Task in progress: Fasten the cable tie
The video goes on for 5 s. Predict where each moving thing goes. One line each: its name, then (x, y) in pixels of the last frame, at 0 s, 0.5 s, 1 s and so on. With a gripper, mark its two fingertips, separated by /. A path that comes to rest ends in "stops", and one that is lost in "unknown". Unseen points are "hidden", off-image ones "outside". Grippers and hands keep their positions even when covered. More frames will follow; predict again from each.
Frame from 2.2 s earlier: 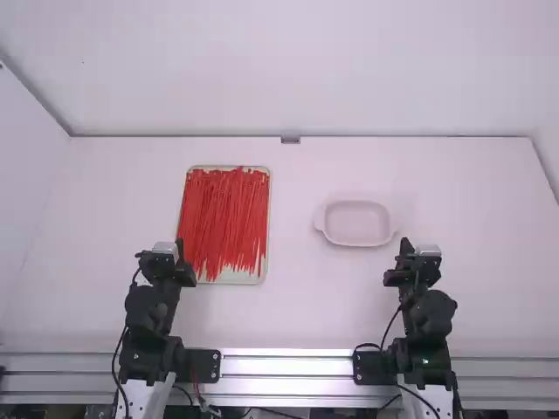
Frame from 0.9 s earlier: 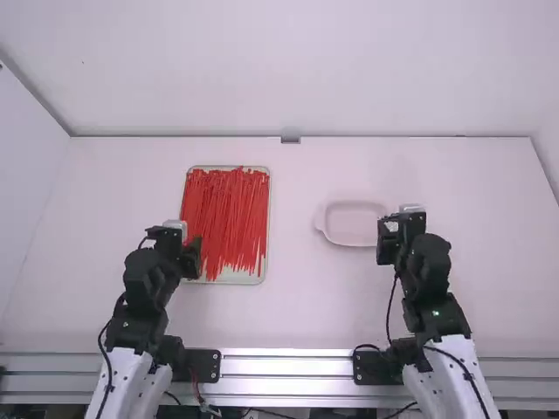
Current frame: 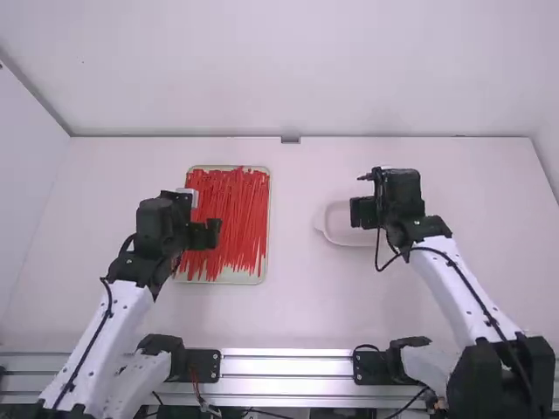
robot's left gripper: (187, 221)/(220, 223) (186, 208)/(222, 209) (183, 201)/(220, 202) (197, 187)/(232, 189) (224, 163)/(257, 167) (235, 167)/(265, 170) (239, 173)/(265, 175) (241, 177)/(263, 178) (246, 182)/(257, 183) (247, 184)/(252, 184) (248, 184)/(252, 184)
robot's right gripper: (352, 205)/(386, 199) (339, 210)/(376, 202) (341, 201)/(378, 195) (329, 205)/(365, 196) (336, 204)/(373, 197) (334, 208)/(371, 200) stops

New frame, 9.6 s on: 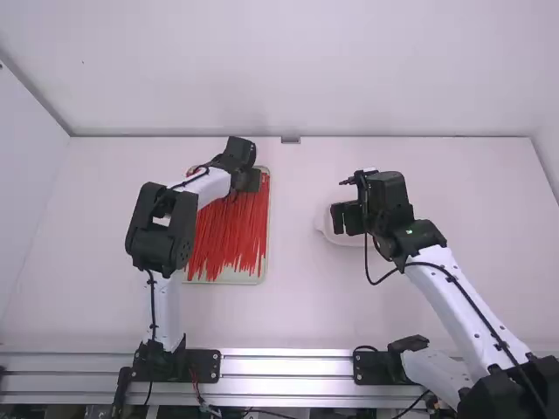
red cable tie: (238, 220) (238, 220) (238, 220) (238, 220) (238, 220) (238, 220) (237, 224) (238, 234) stops
robot's left gripper: (248, 180)/(253, 180) (247, 185)/(253, 186) (248, 183)/(253, 184) (248, 182)/(253, 183) (248, 183)/(253, 183) (248, 184)/(253, 184) (251, 183)/(252, 183) (245, 188)/(249, 188) (244, 186)/(249, 186) (244, 194)/(249, 194) (245, 198)/(250, 199)

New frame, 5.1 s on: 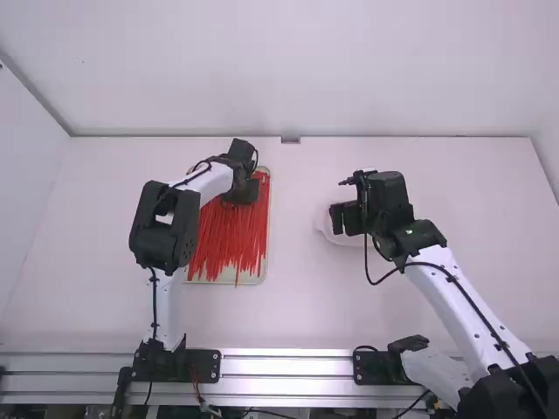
robot's left gripper: (245, 199)/(249, 199) (247, 193)/(251, 193) (245, 199)/(250, 199) (244, 200)/(250, 200) (244, 190)/(251, 190) (242, 194)/(250, 195) (242, 202)/(249, 202) (242, 204)/(250, 204) (246, 204)/(247, 204) (245, 201)/(246, 201) (245, 174)/(246, 174)

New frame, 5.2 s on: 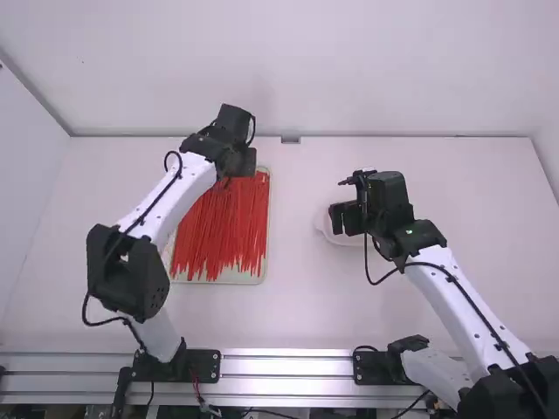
red cable tie: (238, 222) (237, 223) (226, 228) (215, 234) (212, 229) (216, 219) (237, 215) (258, 210) (278, 205) (290, 196) (301, 196)
robot's left gripper: (241, 164)/(242, 164) (243, 160)/(245, 160) (196, 150)/(198, 150) (193, 182)/(195, 182) (212, 186)/(213, 186) (222, 175)/(223, 175) (222, 166)/(223, 166) (250, 158)/(251, 158) (262, 153)/(263, 154) (269, 149)/(270, 149) (270, 148)/(275, 150)
robot's right gripper: (331, 210)/(367, 200) (331, 210)/(367, 200) (331, 210)/(367, 200) (325, 210)/(360, 198) (312, 209)/(343, 192) (304, 211)/(331, 186) (294, 210)/(318, 180) (281, 201)/(308, 171) (271, 197)/(295, 170) (278, 190)/(285, 181) (282, 187)/(282, 187)

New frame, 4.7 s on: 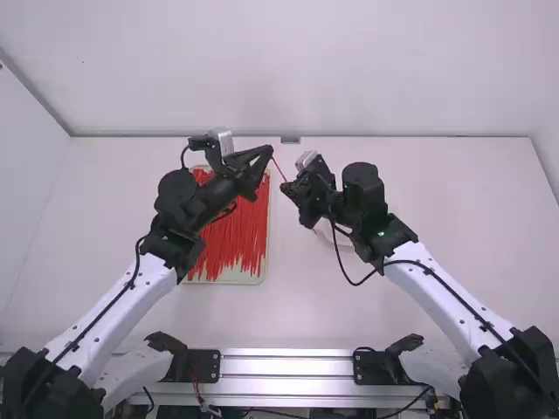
red cable tie: (294, 192) (305, 198) (328, 175) (325, 164) (303, 173) (296, 178) (296, 178) (293, 169) (285, 162) (276, 167) (278, 179)
robot's left gripper: (270, 148)/(271, 149) (258, 143)/(275, 149) (229, 122)/(252, 147) (253, 123)/(262, 162) (286, 131)/(284, 161) (292, 133)/(290, 149) (298, 141)/(298, 141) (298, 133)/(298, 133) (288, 108)/(288, 108) (270, 120)/(270, 120) (278, 128)/(278, 128)
robot's right gripper: (282, 186)/(282, 186) (291, 189)/(291, 189) (318, 172)/(318, 172) (320, 152)/(320, 152) (291, 165)/(291, 165) (284, 171)/(284, 171) (284, 171)/(284, 171) (289, 181)/(292, 154) (304, 190)/(307, 150) (304, 205)/(307, 159) (300, 212)/(302, 165)

